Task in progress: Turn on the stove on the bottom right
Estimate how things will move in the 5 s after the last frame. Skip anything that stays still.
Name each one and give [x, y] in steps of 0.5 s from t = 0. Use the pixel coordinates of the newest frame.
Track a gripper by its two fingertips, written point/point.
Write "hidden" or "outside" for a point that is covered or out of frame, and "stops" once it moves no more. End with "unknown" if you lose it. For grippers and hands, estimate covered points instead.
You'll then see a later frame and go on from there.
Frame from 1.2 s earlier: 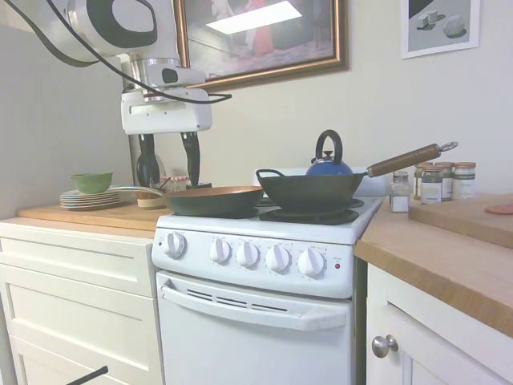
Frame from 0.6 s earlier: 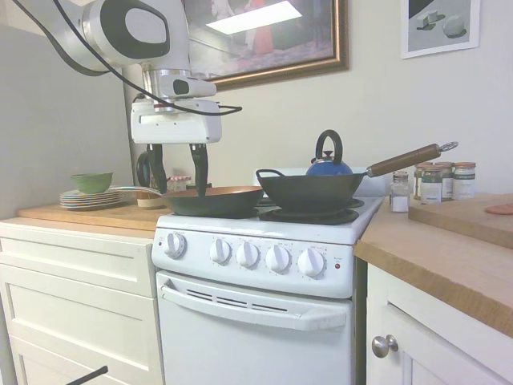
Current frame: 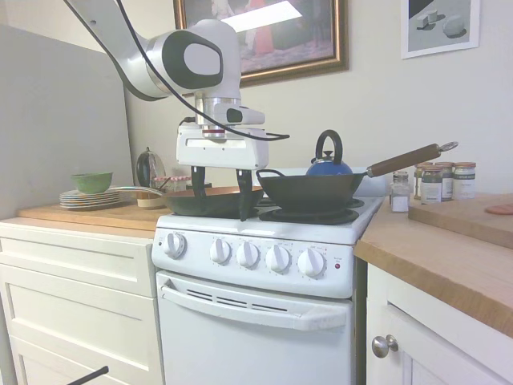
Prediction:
gripper: [238, 215]/[206, 210] [244, 218]/[216, 212] [244, 223]/[228, 220] [249, 228]/[246, 227] [273, 234]/[273, 234] [296, 240]/[296, 240] [301, 250]/[301, 250] [299, 255]/[299, 255] [306, 252]/[306, 252] [313, 254]/[313, 254] [312, 252]/[312, 252]

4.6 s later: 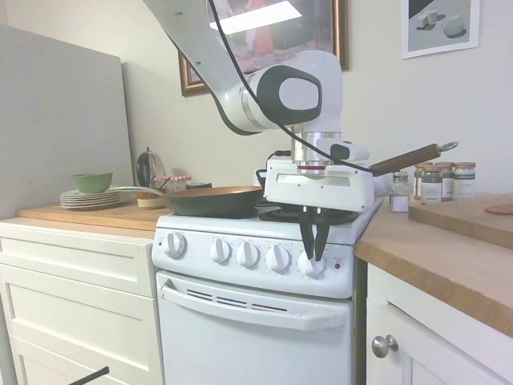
gripper: [314, 256]/[314, 256] [311, 252]/[311, 252] [301, 251]/[301, 251] [296, 257]/[296, 257] [297, 266]/[297, 266] [298, 275]/[298, 275] [282, 265]/[282, 265] [251, 249]/[251, 249] [232, 235]/[232, 235] [238, 232]/[221, 230] [245, 229]/[215, 225]

